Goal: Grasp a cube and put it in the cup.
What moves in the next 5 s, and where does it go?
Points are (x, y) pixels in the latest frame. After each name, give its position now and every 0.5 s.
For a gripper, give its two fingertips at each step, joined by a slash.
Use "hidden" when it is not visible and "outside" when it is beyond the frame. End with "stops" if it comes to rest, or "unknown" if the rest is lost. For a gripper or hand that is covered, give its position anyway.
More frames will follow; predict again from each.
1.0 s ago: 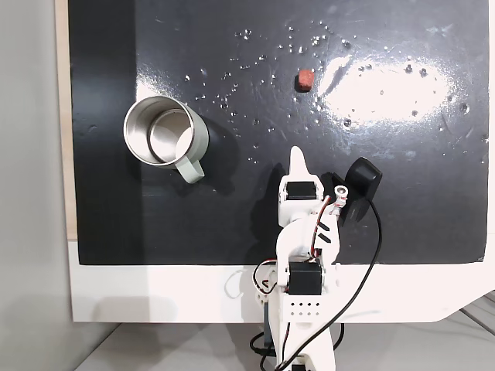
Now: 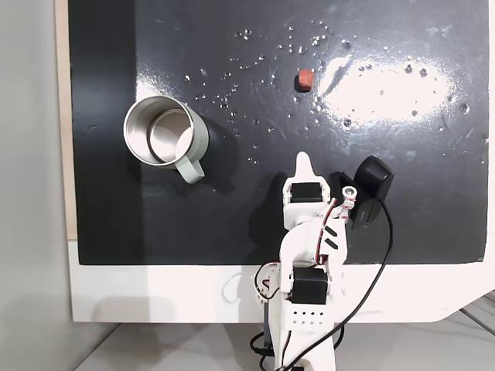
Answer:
gripper: (307, 156)/(307, 156) (312, 115)/(312, 115) (311, 88)/(311, 87) (299, 83)/(299, 83) (302, 85)/(304, 79) (302, 92)/(318, 53) (303, 94)/(320, 55) (303, 97)/(320, 60) (302, 97)/(316, 65) (302, 96)/(307, 85) (305, 82)/(311, 69)

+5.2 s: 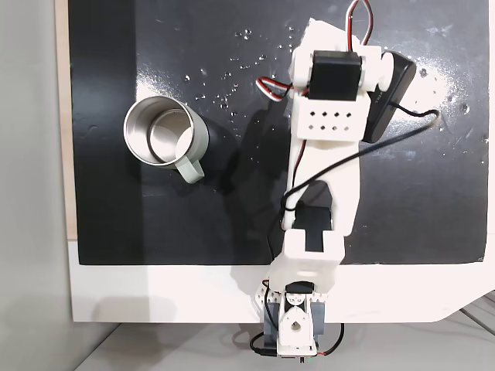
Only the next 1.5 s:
gripper: (309, 67)/(315, 52) (290, 65)/(295, 48) (173, 101)/(167, 86) (156, 134)/(148, 121)

